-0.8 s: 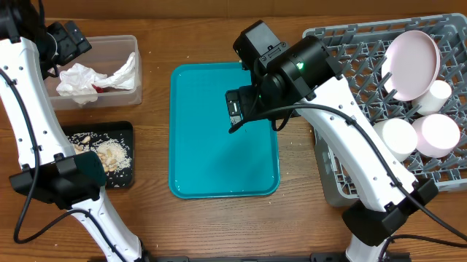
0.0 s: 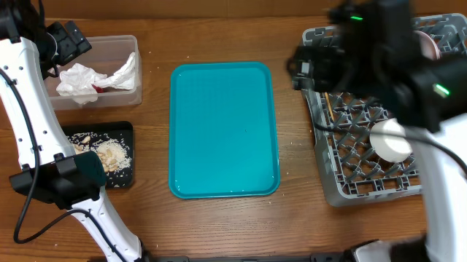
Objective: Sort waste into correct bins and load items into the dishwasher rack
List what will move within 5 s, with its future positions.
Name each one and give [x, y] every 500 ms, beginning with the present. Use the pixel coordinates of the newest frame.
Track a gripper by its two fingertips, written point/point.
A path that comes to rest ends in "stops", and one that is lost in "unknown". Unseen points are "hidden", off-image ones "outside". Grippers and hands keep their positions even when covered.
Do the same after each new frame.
robot's left gripper: [51, 74]/[86, 49] [51, 74]/[86, 50] [51, 74]/[86, 50] [51, 74]/[86, 50] [51, 74]/[86, 50] [51, 74]/[86, 50] [94, 77]/[133, 66] [117, 93]/[159, 89] [122, 135]/[162, 134] [115, 151]/[155, 148] [111, 158]/[150, 152]
robot's right gripper: [283, 68]/[327, 69] [310, 132]/[344, 121] [316, 157]/[349, 146] [338, 147]/[373, 147] stops

